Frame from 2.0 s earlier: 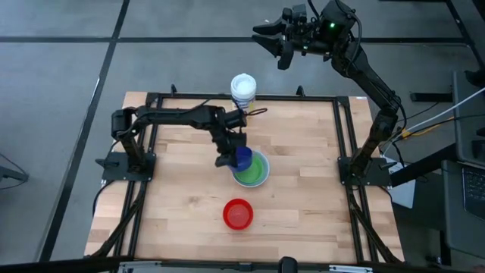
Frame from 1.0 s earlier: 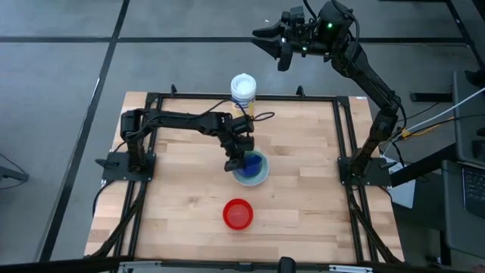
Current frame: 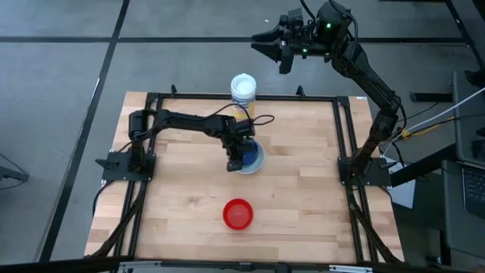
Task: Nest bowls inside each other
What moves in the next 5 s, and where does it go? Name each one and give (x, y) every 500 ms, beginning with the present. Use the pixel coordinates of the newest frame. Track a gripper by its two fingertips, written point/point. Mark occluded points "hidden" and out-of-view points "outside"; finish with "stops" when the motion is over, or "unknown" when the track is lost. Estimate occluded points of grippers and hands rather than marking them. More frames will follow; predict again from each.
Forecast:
dark blue bowl: (246, 153) (241, 150) (238, 149) stops
red bowl: (238, 214) (238, 214) (238, 214) (238, 214) (238, 214) (238, 214) (238, 214) (240, 211) (248, 198) (257, 185) (253, 172)
robot's left gripper: (242, 165)/(242, 165) (236, 158)/(236, 158) (243, 152)/(244, 157) (264, 143)/(265, 148) (240, 163)/(241, 170) (237, 185)/(237, 192) (237, 192)/(238, 198) (237, 195)/(237, 201) (237, 200)/(238, 205) (256, 183)/(256, 183) (235, 132)/(235, 132)
robot's right gripper: (251, 45)/(252, 38) (251, 46)/(252, 40) (251, 48)/(251, 40) (251, 60)/(250, 53) (244, 90)/(241, 81) (241, 100)/(237, 90) (241, 103)/(237, 93) (241, 103)/(237, 93) stops

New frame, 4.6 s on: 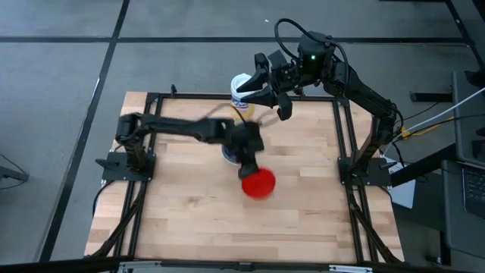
red bowl: (258, 183) (251, 169) (244, 156) (239, 146) stops
robot's left gripper: (259, 171)/(259, 171) (234, 129)/(234, 129) (235, 131)/(235, 131) (234, 136)/(234, 136) (239, 135)/(240, 138) (243, 126)/(246, 132) (240, 72)/(243, 79) (162, 46)/(163, 55) (115, 99)/(112, 111) (100, 133)/(98, 143) (86, 131)/(86, 141)
robot's right gripper: (241, 101)/(237, 93) (240, 99)/(236, 89) (240, 95)/(236, 87) (240, 95)/(236, 87) (240, 95)/(236, 87) (240, 95)/(235, 85) (268, 66)/(266, 55) (312, 79)/(308, 68) (344, 97)/(343, 83) (371, 121)/(372, 107) (368, 128)/(371, 116)

